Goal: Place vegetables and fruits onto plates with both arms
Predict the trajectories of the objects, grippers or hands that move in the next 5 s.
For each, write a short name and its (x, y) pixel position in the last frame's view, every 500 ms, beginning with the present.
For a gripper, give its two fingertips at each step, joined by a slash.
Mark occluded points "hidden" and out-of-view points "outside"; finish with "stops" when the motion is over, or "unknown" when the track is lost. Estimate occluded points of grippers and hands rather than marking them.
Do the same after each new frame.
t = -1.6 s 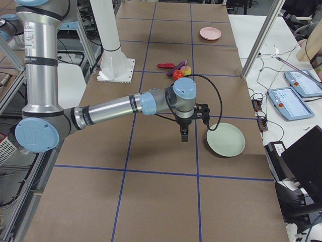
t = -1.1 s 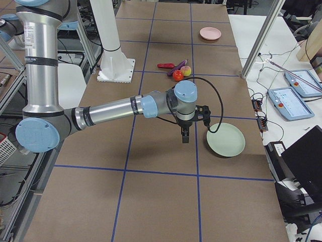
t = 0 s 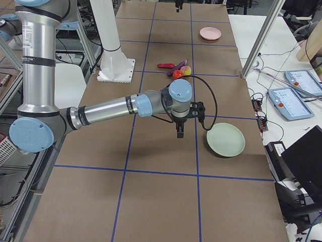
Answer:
red chili pepper: (166, 66) (166, 66) (166, 66) (166, 66) (167, 64) (177, 52) (187, 39) (195, 37) (204, 34) (211, 32) (211, 32)
robot's left gripper: (180, 10)/(177, 13) (176, 30)/(173, 34) (169, 48)/(166, 53) (170, 59)/(168, 66) (170, 62)/(168, 69) (174, 60)/(173, 62) (189, 39)/(190, 42) (207, 30)/(209, 32) (211, 29)/(213, 31) (215, 23)/(221, 26) (216, 22)/(223, 26)
robot's right gripper: (179, 119)/(180, 135) (179, 118)/(181, 134) (178, 118)/(180, 134) (177, 118)/(179, 134) (177, 118)/(179, 134) (177, 118)/(179, 134) (177, 118)/(178, 134) (180, 113)/(182, 128) (187, 93)/(188, 107) (185, 74)/(184, 86) (182, 67)/(180, 77)

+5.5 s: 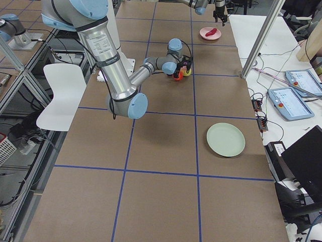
purple eggplant: (177, 68) (177, 68) (177, 68) (177, 68) hidden hidden (177, 68) (177, 68) (178, 67) (181, 57) (183, 48)
round red fruit: (178, 75) (178, 75) (178, 75) (178, 75) (184, 75) (193, 77) (213, 96) (220, 110) (225, 123) (224, 131) (223, 138)
robot's left gripper: (216, 23)/(223, 26) (216, 23)/(223, 26) (216, 23)/(222, 27) (216, 24)/(222, 27) (215, 25)/(222, 28) (205, 38)/(213, 41) (189, 55)/(199, 57) (180, 63)/(189, 65) (177, 65)/(186, 67) (181, 63)/(185, 64) (186, 48)/(190, 49)
robot's right gripper: (181, 68)/(177, 78) (180, 69)/(176, 79) (179, 70)/(176, 79) (179, 71)/(175, 80) (180, 70)/(177, 78) (194, 72)/(191, 80) (214, 92)/(212, 101) (224, 113)/(224, 122) (225, 119)/(225, 129) (224, 129)/(224, 139) (223, 132)/(222, 144)

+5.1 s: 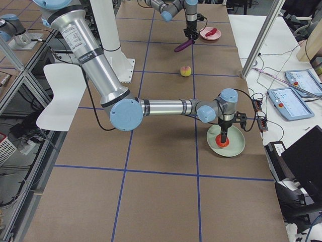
purple eggplant: (184, 45) (203, 34) (208, 31) (212, 29) (213, 30) (214, 31) (215, 32) stops
robot's left gripper: (189, 43)/(193, 45) (207, 31)/(210, 32) (214, 26)/(217, 27) (216, 26)/(219, 27) (217, 26)/(220, 27) (216, 26)/(221, 29) (215, 26)/(222, 30) (216, 25)/(223, 29) (216, 25)/(223, 29) (209, 21)/(214, 24) (205, 18)/(211, 22)
robot's right gripper: (223, 130)/(222, 142) (218, 114)/(217, 126) (211, 103)/(209, 114) (209, 100)/(207, 111) (208, 100)/(206, 112) (207, 100)/(204, 112) (204, 98)/(201, 109) (194, 83)/(190, 93) (188, 67)/(184, 77) (187, 62)/(183, 72) (187, 63)/(184, 72)

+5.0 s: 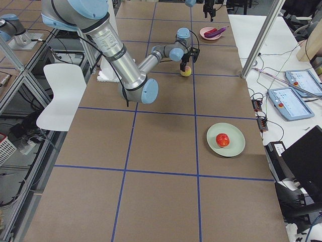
yellow-pink peach: (186, 71) (186, 71) (186, 71) (186, 71) (187, 71) (189, 71) (210, 89) (231, 106) (232, 114) (231, 122) (231, 129)
robot's left gripper: (206, 18)/(211, 22) (205, 18)/(210, 21) (205, 18)/(211, 21) (205, 18)/(210, 22) (204, 18)/(210, 21) (201, 16)/(206, 19) (195, 14)/(200, 17) (191, 15)/(196, 18) (191, 16)/(195, 19) (190, 16)/(195, 20) (188, 14)/(192, 17)
robot's right gripper: (187, 63)/(184, 71) (187, 65)/(184, 73) (188, 66)/(184, 74) (187, 67)/(183, 75) (187, 68)/(183, 75) (193, 68)/(190, 75) (214, 80)/(212, 87) (230, 101)/(228, 109) (236, 117)/(234, 125) (236, 124)/(233, 133) (233, 117)/(231, 128)

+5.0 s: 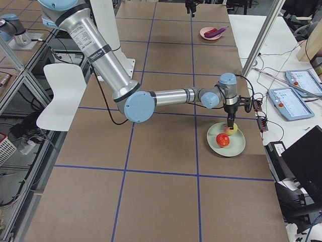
robot's left gripper: (188, 14)/(192, 18) (179, 8)/(180, 12) (174, 4)/(173, 8) outside/(172, 3) outside/(173, 0) stops
robot's right gripper: (234, 119)/(232, 129) (221, 110)/(221, 122) (211, 116)/(212, 130) (192, 120)/(192, 136) (180, 129)/(180, 146) (178, 129)/(179, 145) (177, 128)/(178, 144) (175, 128)/(177, 143) (174, 130)/(177, 145) (174, 130)/(177, 146) (172, 135)/(175, 151)

